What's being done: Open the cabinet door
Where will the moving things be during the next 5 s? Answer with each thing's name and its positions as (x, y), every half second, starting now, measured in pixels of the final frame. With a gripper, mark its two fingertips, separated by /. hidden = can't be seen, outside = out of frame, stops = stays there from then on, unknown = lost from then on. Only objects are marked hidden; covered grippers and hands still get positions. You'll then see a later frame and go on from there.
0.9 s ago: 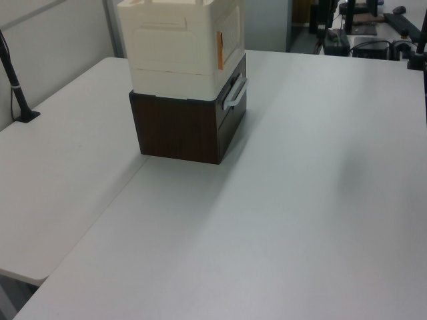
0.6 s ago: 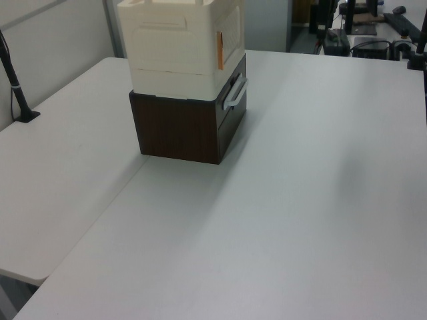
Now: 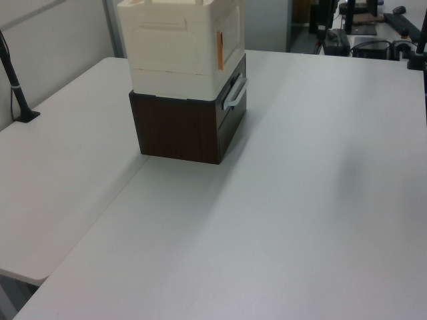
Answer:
gripper: (328, 28)/(322, 38) (328, 29)/(321, 40) (316, 23)/(309, 34) (296, 8)/(291, 19) (262, 13)/(256, 23) (242, 28)/(238, 35) (230, 37)/(226, 43) (225, 31)/(221, 36) (223, 41)/(219, 45) stops

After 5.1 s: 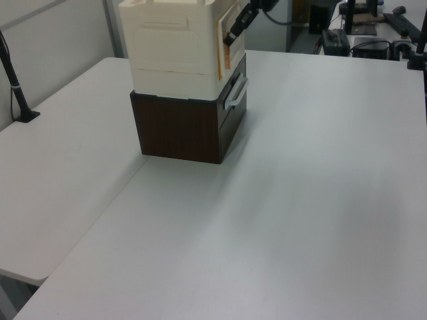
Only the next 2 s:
cream cabinet door with orange handle: (234, 39) (244, 37) (269, 28) (283, 19) (284, 14)
gripper: (227, 42)/(226, 44) (249, 40)/(248, 42) (304, 24)/(297, 31) (340, 4)/(330, 11) outside

